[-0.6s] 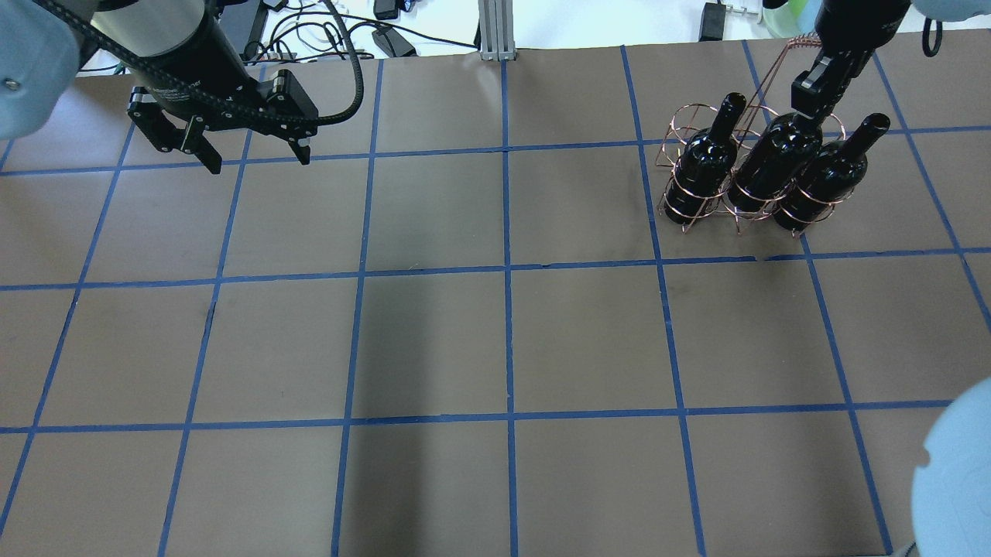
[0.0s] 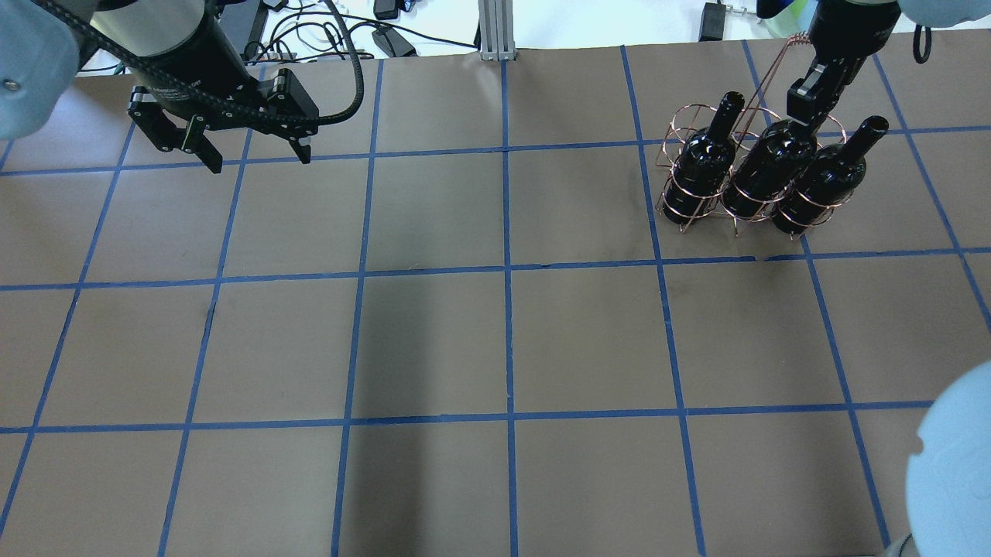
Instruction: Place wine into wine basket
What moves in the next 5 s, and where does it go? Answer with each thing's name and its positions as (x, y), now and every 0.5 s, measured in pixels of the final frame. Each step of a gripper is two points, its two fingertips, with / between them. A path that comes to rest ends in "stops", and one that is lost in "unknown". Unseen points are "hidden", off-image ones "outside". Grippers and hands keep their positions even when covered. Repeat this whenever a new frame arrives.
robot's right gripper: (804, 125)/(819, 111) (803, 131)/(817, 117) (804, 138)/(818, 125) (799, 146)/(813, 132) (803, 146)/(822, 127) (805, 139)/(847, 97) (809, 105)/(881, 69) (798, 83)/(893, 72) (678, 121)/(770, 121) (646, 136)/(737, 131) (677, 131)/(768, 121)

